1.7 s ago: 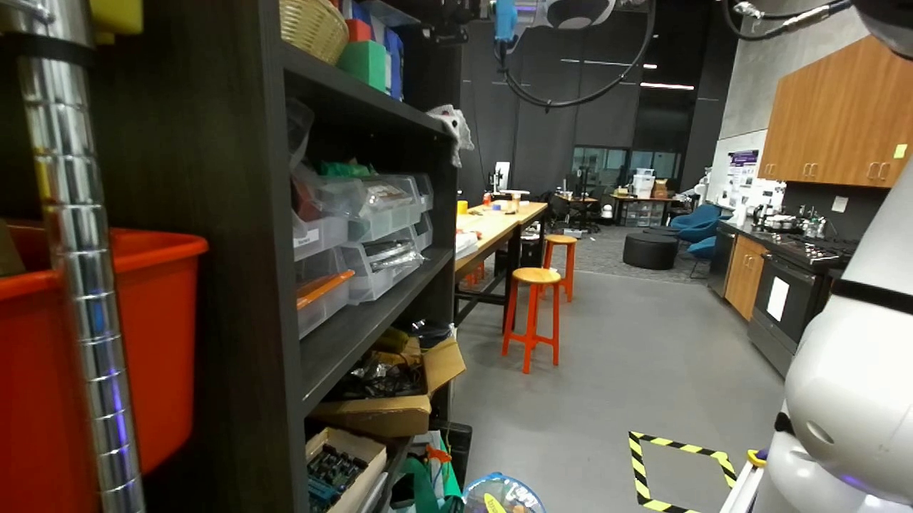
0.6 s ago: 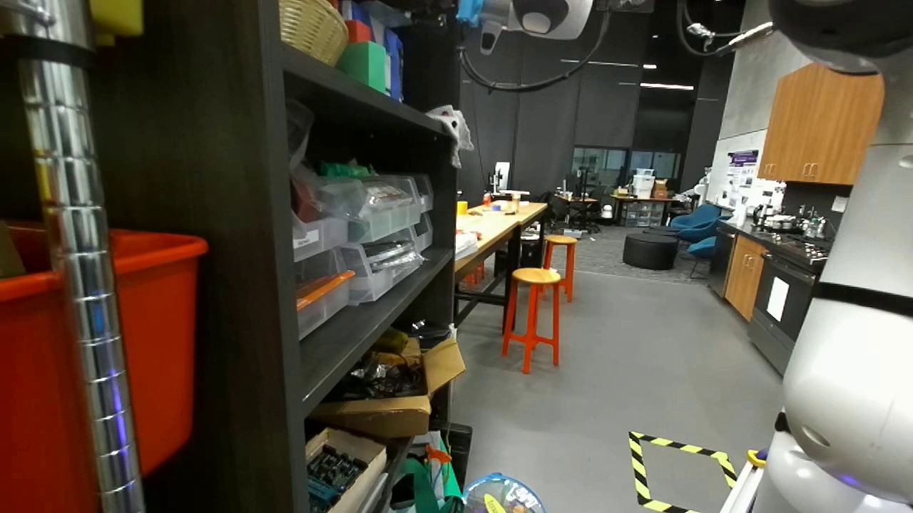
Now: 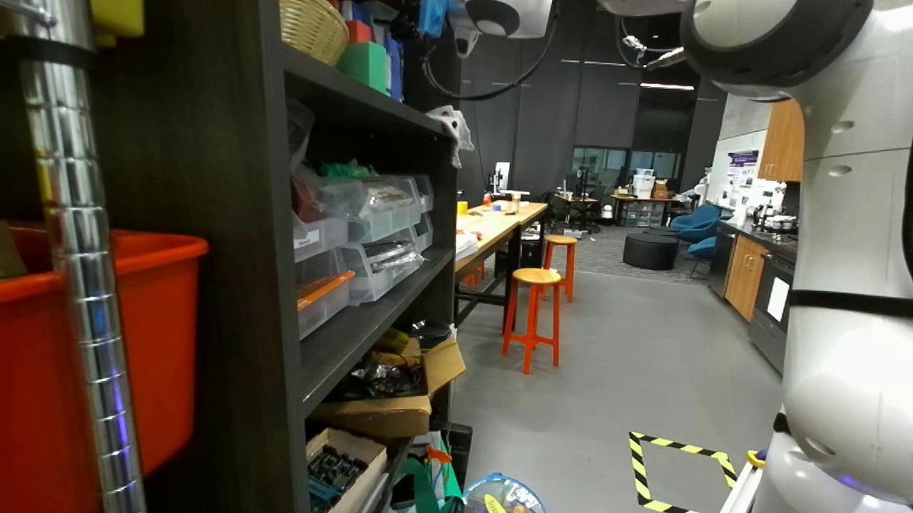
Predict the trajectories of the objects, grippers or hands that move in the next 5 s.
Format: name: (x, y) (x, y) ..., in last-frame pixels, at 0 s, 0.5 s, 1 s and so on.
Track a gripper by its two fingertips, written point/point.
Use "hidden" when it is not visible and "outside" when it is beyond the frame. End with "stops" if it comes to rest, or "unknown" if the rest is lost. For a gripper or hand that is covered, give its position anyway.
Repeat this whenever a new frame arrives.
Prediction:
translucent plastic box: (385, 9) (387, 6) (389, 3) (395, 2) (415, 7) (426, 22) (433, 29) (438, 34) (443, 39) (439, 41) (421, 37)
gripper: (375, 19)/outside outside outside outside outside (439, 21)/(439, 19) (444, 24)/(444, 22) (445, 26)/(445, 24) (455, 34)/(456, 33) (453, 38)/(454, 37) (430, 34)/(430, 33)

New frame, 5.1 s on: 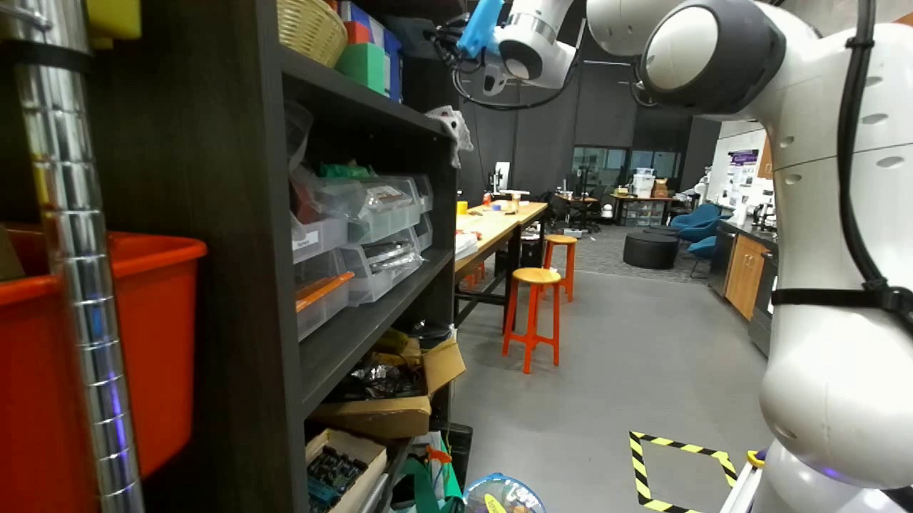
translucent plastic box: (415, 36) (407, 26) (403, 21) (403, 15) (407, 9) (408, 8) (411, 11) (414, 14) stops
gripper: (425, 31)/(425, 30) (418, 19)/(419, 17) (407, 12)/(407, 11) outside outside outside outside outside stops

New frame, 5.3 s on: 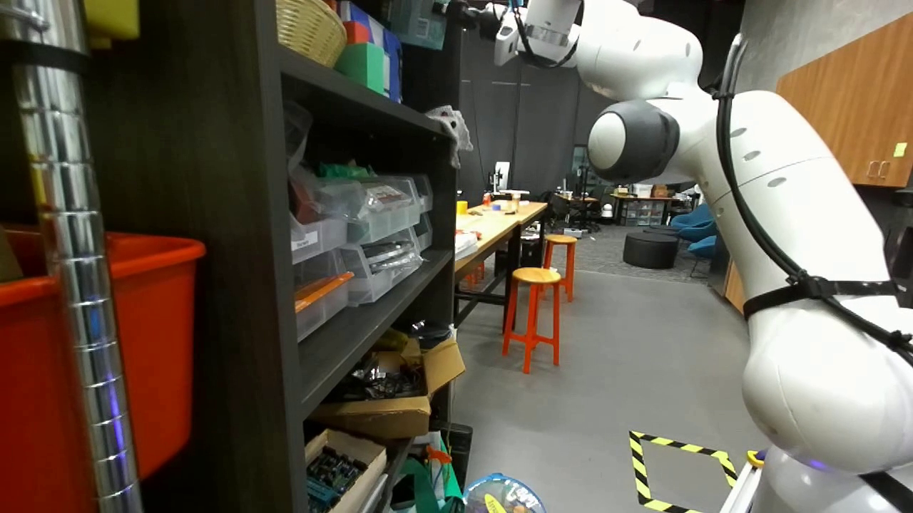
translucent plastic box: (417, 21) (413, 36) (406, 54) (400, 70) (397, 79) (398, 83) stops
gripper: (433, 5)/(434, 6) (425, 24)/(426, 24) (412, 43)/(413, 43) (406, 59)/(406, 59) (403, 70)/(403, 70) (401, 72)/(403, 72) (400, 69)/(410, 71) (404, 63)/(420, 67) (413, 50)/(428, 55) (423, 46)/(437, 49) (437, 32)/(451, 25)

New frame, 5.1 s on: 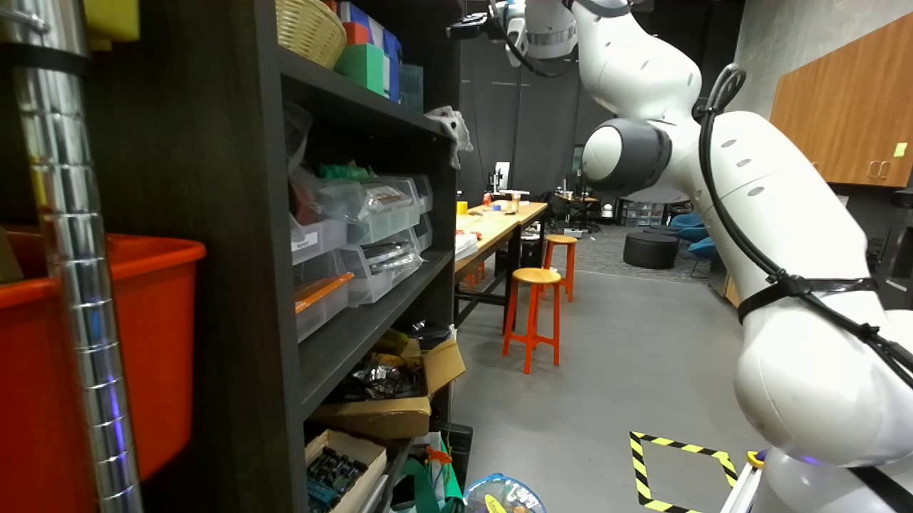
gripper: (439, 30)/(453, 22) (443, 28)/(452, 11) (455, 42)/(455, 21) (472, 63)/(463, 44) (481, 82)/(465, 68) (472, 93)/(453, 82) (468, 95)/(449, 83) (468, 98)/(449, 86) (462, 114)/(444, 96) (460, 134)/(441, 114) (461, 147)/(440, 127)

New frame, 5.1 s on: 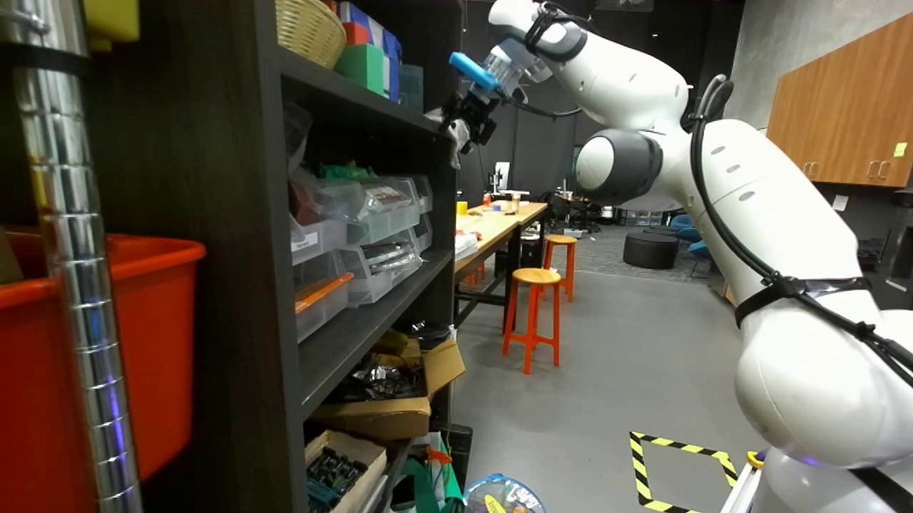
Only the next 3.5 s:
gripper: (462, 153)/(441, 133) (467, 181)/(445, 164) (474, 199)/(450, 185) (489, 206)/(462, 195) (494, 197)/(466, 185) (493, 193)/(464, 180) (499, 208)/(469, 198) (513, 227)/(484, 217)

